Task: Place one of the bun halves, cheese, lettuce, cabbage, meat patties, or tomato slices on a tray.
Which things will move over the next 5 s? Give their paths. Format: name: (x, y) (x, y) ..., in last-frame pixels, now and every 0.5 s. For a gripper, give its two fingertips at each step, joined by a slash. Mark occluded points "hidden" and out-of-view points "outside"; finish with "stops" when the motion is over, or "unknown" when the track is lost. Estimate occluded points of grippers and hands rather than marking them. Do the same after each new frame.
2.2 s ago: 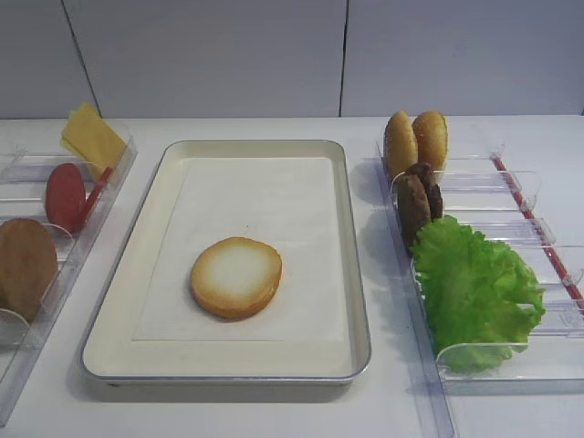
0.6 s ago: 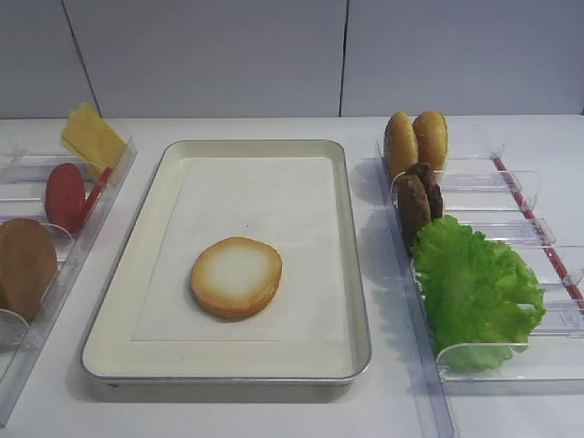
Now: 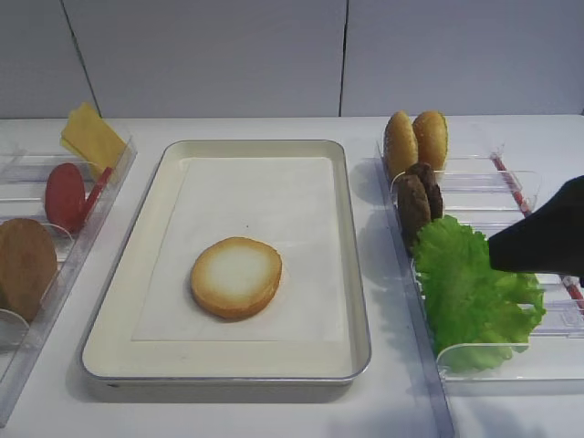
green lettuce leaf: (470, 287) (469, 287) (467, 287) (464, 287) (454, 284) (387, 255) (320, 226) (261, 236) (204, 252) (213, 260) (222, 265)
robot's right gripper: (517, 255)/(582, 269) (462, 268)/(527, 275) (433, 270)/(493, 275) (444, 275)/(477, 278) (457, 283)/(463, 283) (456, 237)/(462, 238) (337, 200)/(343, 202) (194, 218)/(200, 219) (187, 241)/(192, 241) (223, 246)/(229, 246) (242, 255)/(247, 254)

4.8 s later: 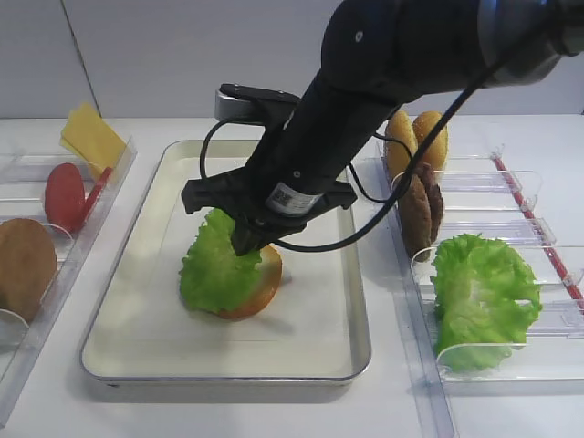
green lettuce leaf: (221, 262) (224, 270) (228, 272) (232, 272) stops
robot's right gripper: (239, 247)/(244, 247) (245, 260)/(250, 260) (251, 264)/(267, 262) (257, 263)/(299, 253) (282, 231)/(327, 218) (296, 204)/(344, 192) (369, 155)/(428, 142) outside outside stops

